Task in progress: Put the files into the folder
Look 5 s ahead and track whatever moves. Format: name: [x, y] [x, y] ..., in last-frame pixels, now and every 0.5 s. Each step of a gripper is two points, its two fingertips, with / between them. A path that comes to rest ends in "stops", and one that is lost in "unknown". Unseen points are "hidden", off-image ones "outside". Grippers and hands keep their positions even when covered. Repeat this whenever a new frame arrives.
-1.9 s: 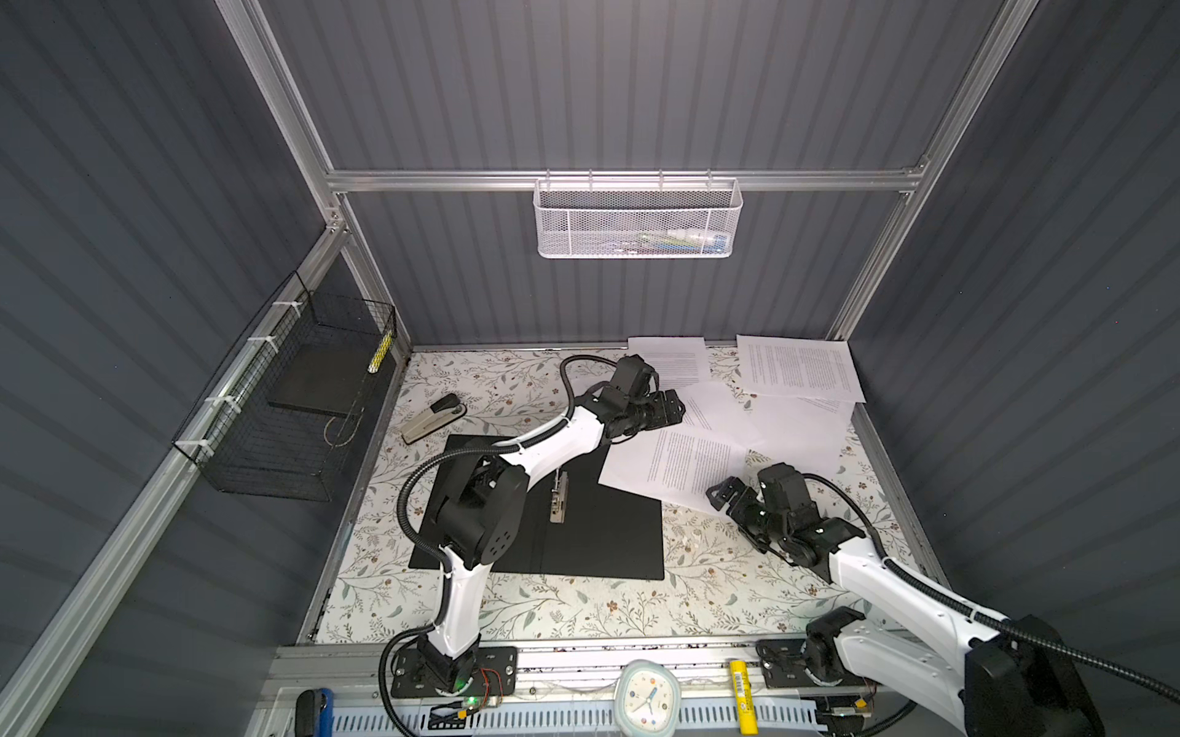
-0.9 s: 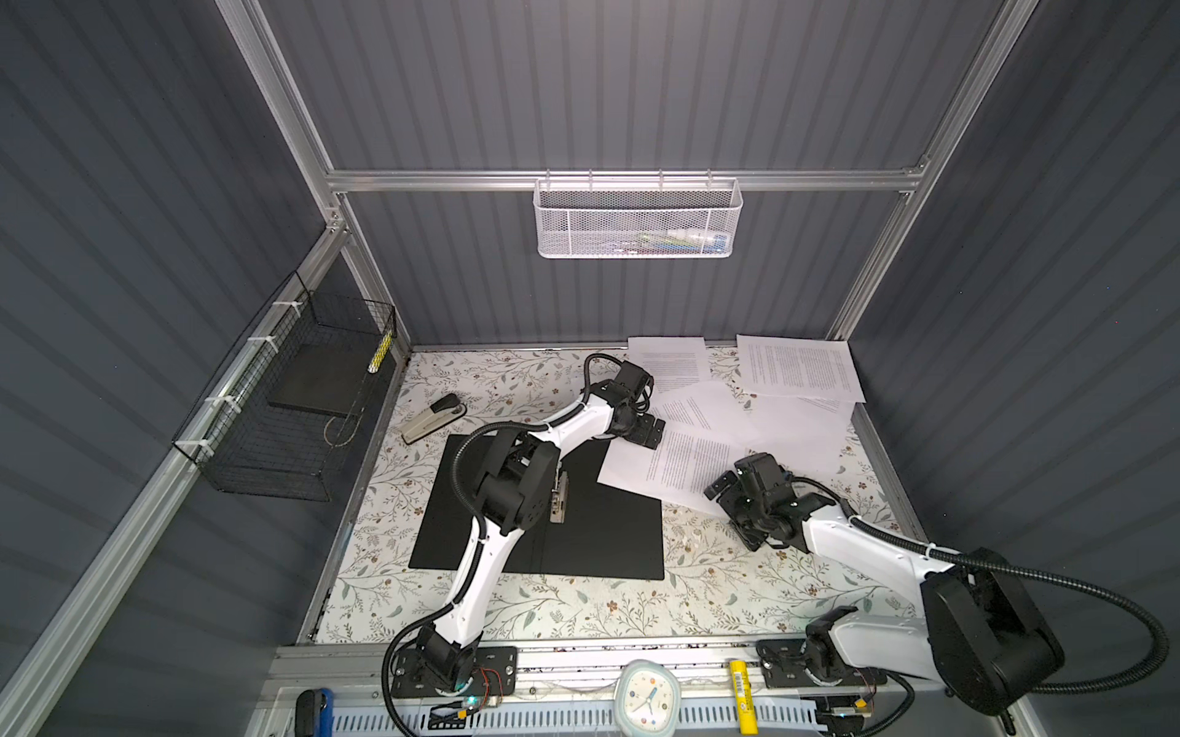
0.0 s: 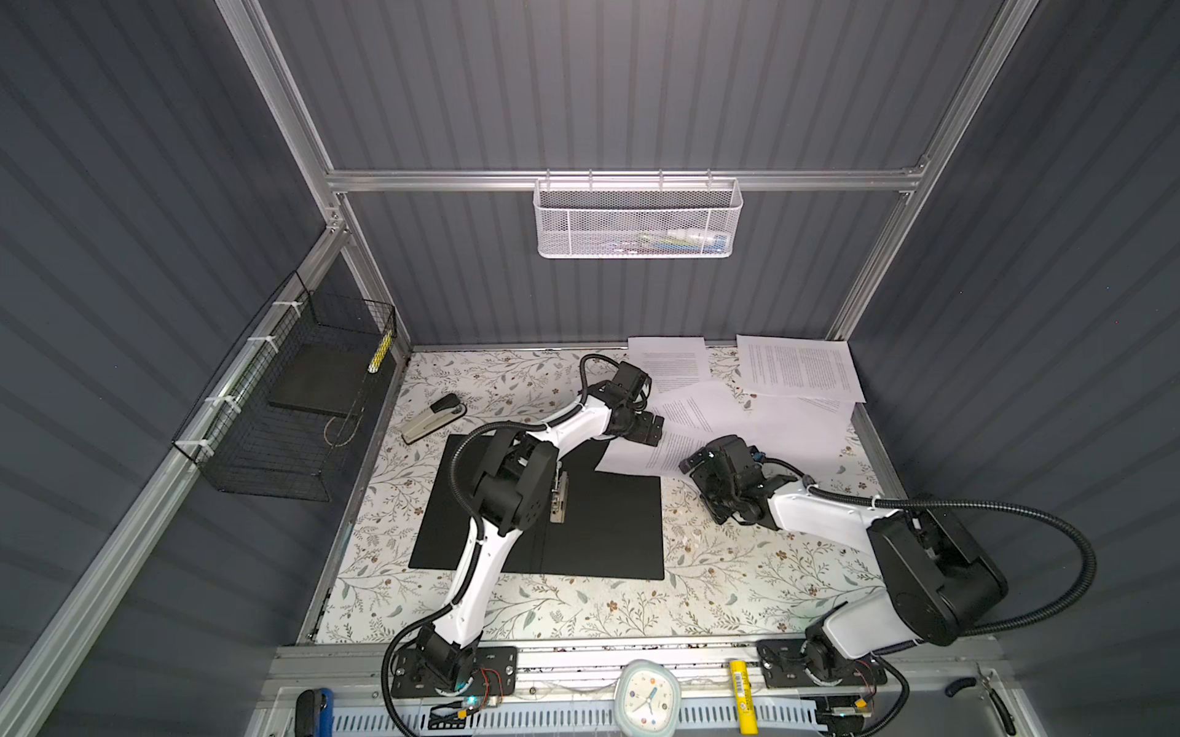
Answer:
printed white paper sheet: [671, 453] [671, 457] [673, 451] [674, 447] [674, 443] [665, 429] [619, 407] [606, 497] [622, 502] [615, 510] [609, 511]
robot's left gripper: [626, 430]/[661, 438] [626, 430]/[661, 437] [626, 430]/[661, 436] [626, 430]/[660, 436] [628, 429]/[662, 433] [622, 376]/[664, 377] [532, 393]/[584, 397] [500, 425]/[554, 434] [511, 467]/[560, 481] [516, 475]/[564, 489] [518, 476]/[565, 490]
robot's right gripper: [683, 462]/[706, 495] [676, 457]/[691, 492] [661, 450]/[671, 483] [672, 461]/[676, 478] [672, 473]/[672, 473] [677, 434]/[677, 434] [602, 422]/[602, 422] [636, 492]/[636, 492] [647, 492]/[647, 492] [643, 502]/[643, 502] [636, 504]/[636, 504]

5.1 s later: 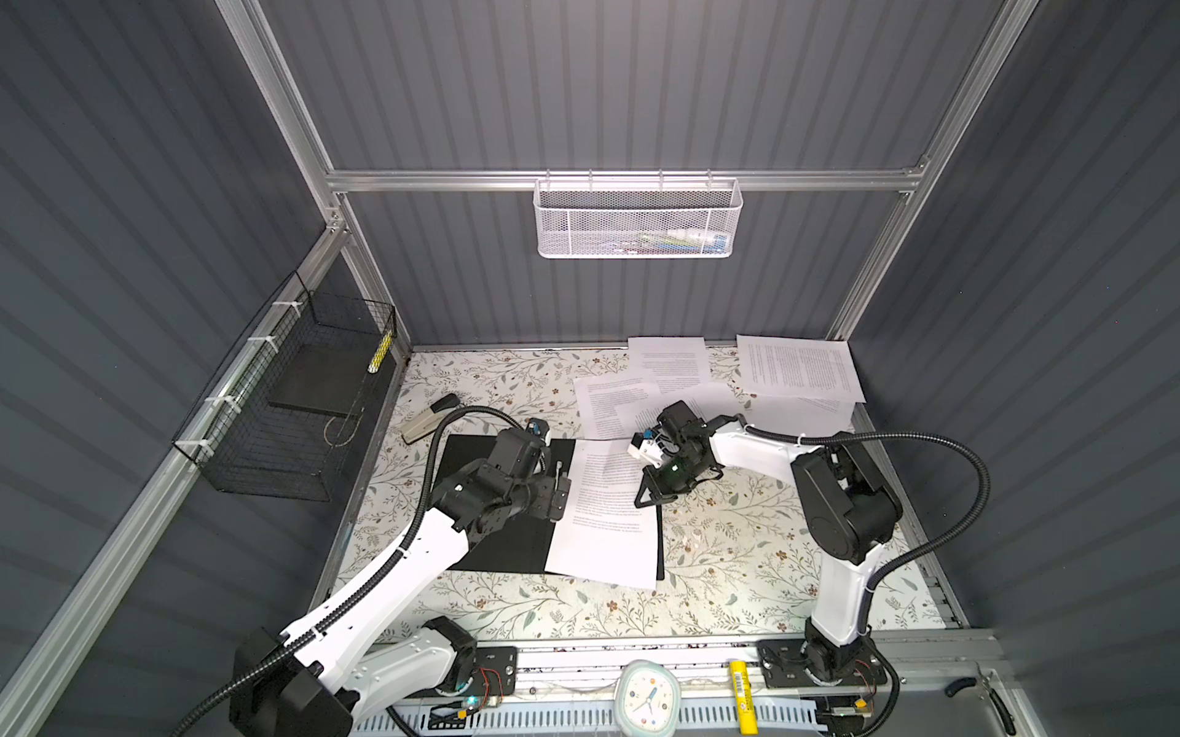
robot's left gripper: [518, 476]/[565, 490] [519, 477]/[566, 491] [519, 477]/[567, 491] [521, 478]/[568, 492] [521, 478]/[568, 492] [522, 478]/[568, 493] [522, 479]/[568, 493] [522, 479]/[569, 493] [534, 482]/[579, 495] [577, 484]/[621, 494] [582, 479]/[627, 487]
robot's right gripper: [636, 502]/[636, 502] [636, 497]/[636, 497] [632, 493]/[632, 493] [631, 491]/[631, 491] [630, 492]/[630, 492] [629, 495]/[633, 494] [626, 494]/[640, 490] [633, 486]/[655, 480] [718, 416]/[755, 429] [715, 401]/[747, 419] [693, 412]/[724, 428]

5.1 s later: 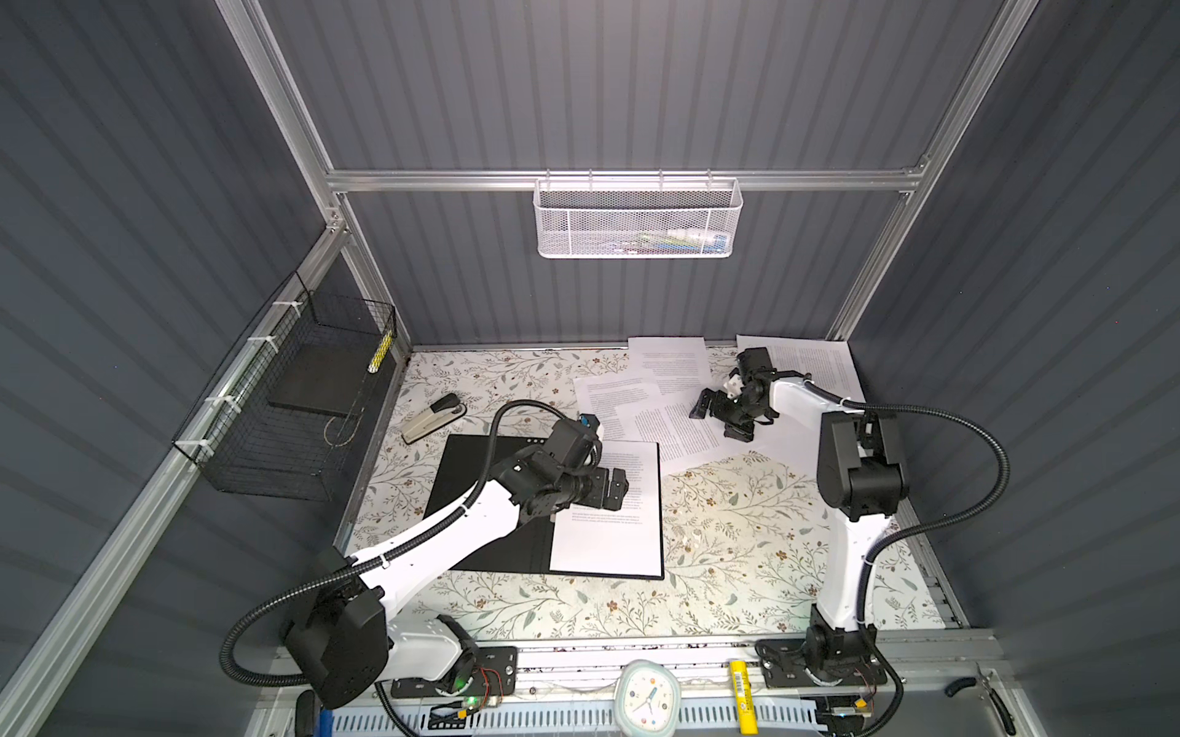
printed white paper sheet: [695, 427] [706, 458] [706, 485] [713, 488] [713, 488] [712, 488] [708, 487] [710, 483] [711, 481] [732, 471] [754, 461]
robot's left gripper: [583, 479]/[627, 487] [595, 469]/[639, 478] [628, 484]/[671, 495] [688, 489]/[730, 498] [696, 491]/[738, 500] [694, 491]/[735, 503] [691, 489]/[731, 503] [687, 488]/[727, 502] [689, 490]/[728, 504] [700, 475]/[739, 480] [700, 497]/[730, 482]
robot's right gripper: [695, 415]/[726, 431] [709, 461]/[736, 490] [709, 463]/[740, 489] [756, 456]/[787, 486] [763, 458]/[794, 488] [745, 458]/[775, 486] [728, 470]/[750, 500] [730, 473]/[749, 498] [739, 486]/[744, 491] [763, 471]/[763, 471] [786, 463]/[786, 463]

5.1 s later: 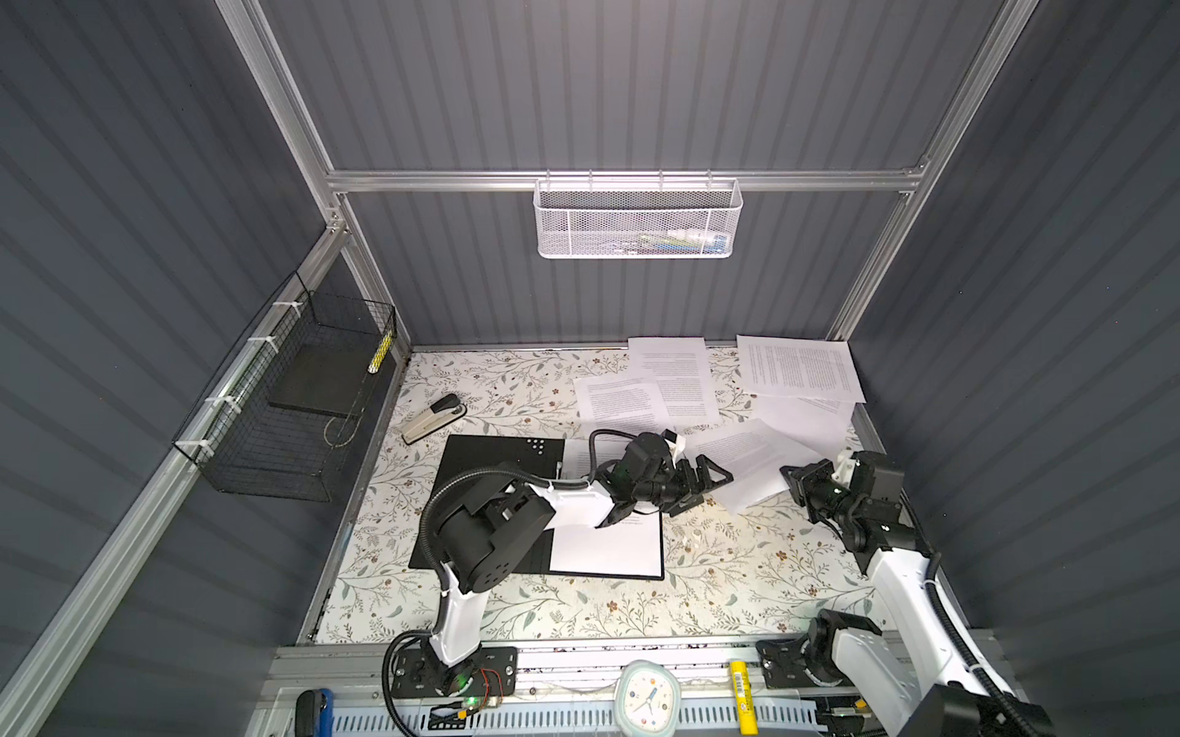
printed white paper sheet: [760, 459] [755, 464] [750, 469] [752, 468] [755, 448] [686, 468] [624, 505] stops
robot's left gripper: [706, 498]/[733, 478] [709, 497]/[728, 473] [713, 522]/[735, 501] [738, 497]/[739, 497] [733, 474]/[733, 474] [639, 482]/[639, 482] [595, 523]/[595, 523] [589, 524]/[589, 524] stops
robot's right gripper: [785, 467]/[785, 467] [784, 471]/[784, 471] [784, 471]/[784, 471] [784, 474]/[784, 474] [797, 449]/[819, 484] [777, 454]/[805, 483] [696, 468]/[727, 485] [665, 475]/[693, 487] [650, 470]/[676, 482] [646, 472]/[670, 487] [651, 481]/[667, 490]

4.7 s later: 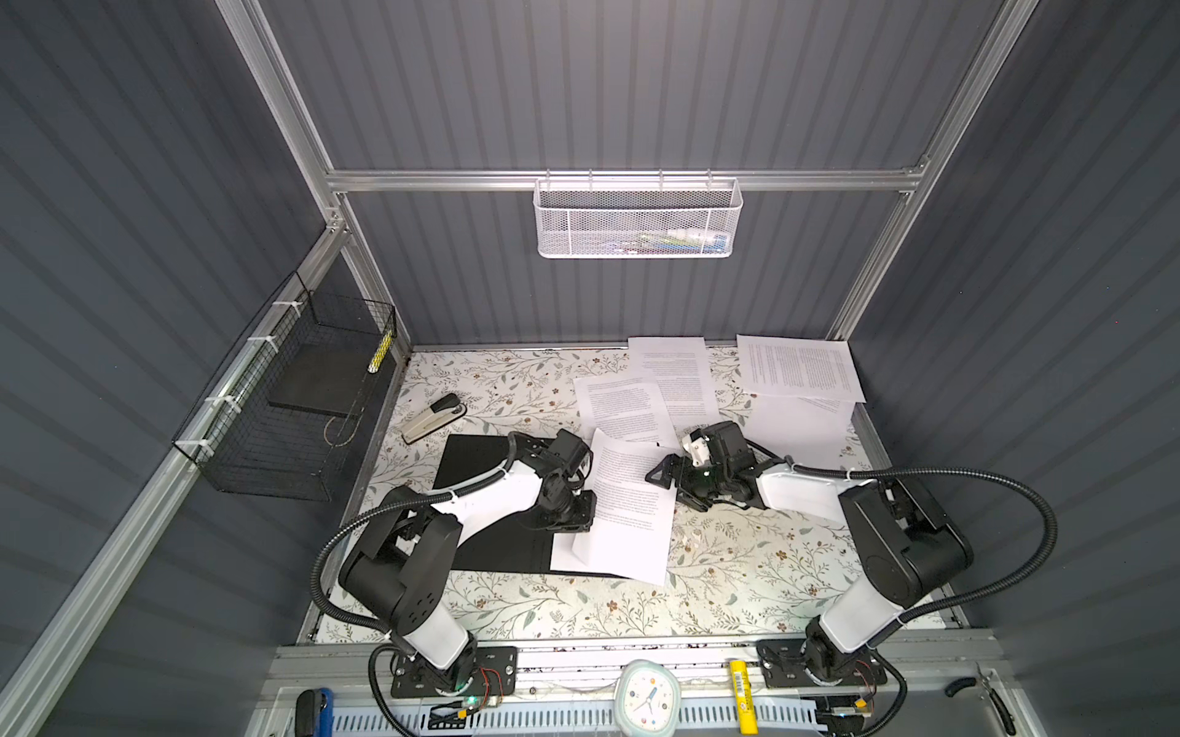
robot's left gripper: [588, 529]/[588, 529] [588, 529]/[588, 529] [591, 528]/[592, 528] [589, 526]/[594, 525] [514, 471]/[564, 471] [514, 477]/[563, 485] stops
robot's right gripper: [647, 476]/[671, 491] [651, 487]/[663, 493] [654, 492]/[658, 494] [657, 493]/[657, 493] [653, 485]/[653, 485] [639, 488]/[639, 488] [638, 489]/[639, 489] [637, 487]/[637, 487] [634, 488]/[634, 488] [630, 486]/[635, 487] [630, 481]/[649, 486]

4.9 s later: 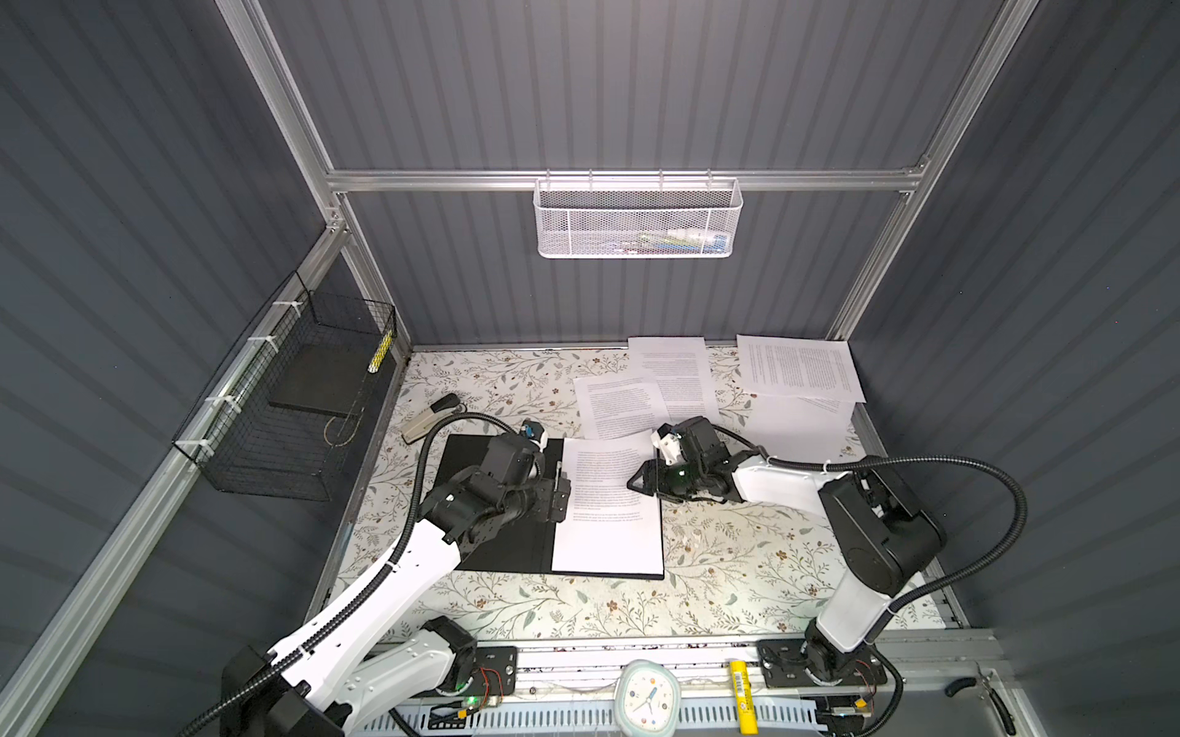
printed white paper sheet: [798, 427] [798, 427] [798, 429] [784, 446] [762, 482] [755, 490] [754, 490] [739, 495] [724, 500] stops
robot's left gripper: [521, 481]/[569, 491] [522, 481]/[569, 491] [542, 481]/[587, 493] [556, 456]/[600, 466] [603, 427]/[643, 434] [703, 487]/[743, 500] [714, 510]/[754, 522] [685, 515]/[726, 529] [671, 515]/[712, 532] stops
robot's right gripper: [629, 483]/[644, 487] [698, 445]/[732, 461] [760, 419]/[790, 445] [743, 428]/[771, 456] [716, 502]/[744, 531] [764, 441]/[794, 470] [783, 419]/[818, 445] [781, 424]/[817, 448] [761, 433]/[798, 451] [746, 438]/[784, 453] [737, 448]/[774, 465]

